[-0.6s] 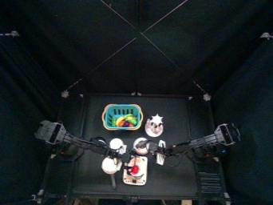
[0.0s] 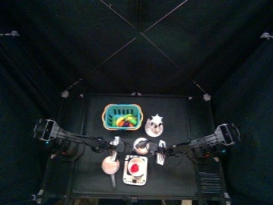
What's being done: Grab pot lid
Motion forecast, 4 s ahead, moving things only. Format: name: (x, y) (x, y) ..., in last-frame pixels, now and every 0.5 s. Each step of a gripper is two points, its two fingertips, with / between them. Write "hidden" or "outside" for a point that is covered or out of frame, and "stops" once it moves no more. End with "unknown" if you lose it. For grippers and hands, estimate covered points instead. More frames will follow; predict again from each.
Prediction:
robot's left gripper: (129, 147)/(127, 157) (123, 143)/(122, 153) (118, 143)/(117, 153) (108, 143)/(107, 153) (101, 141)/(101, 151) (100, 139)/(101, 148) (100, 140)/(101, 149) (100, 141)/(101, 148) (103, 141)/(104, 148)

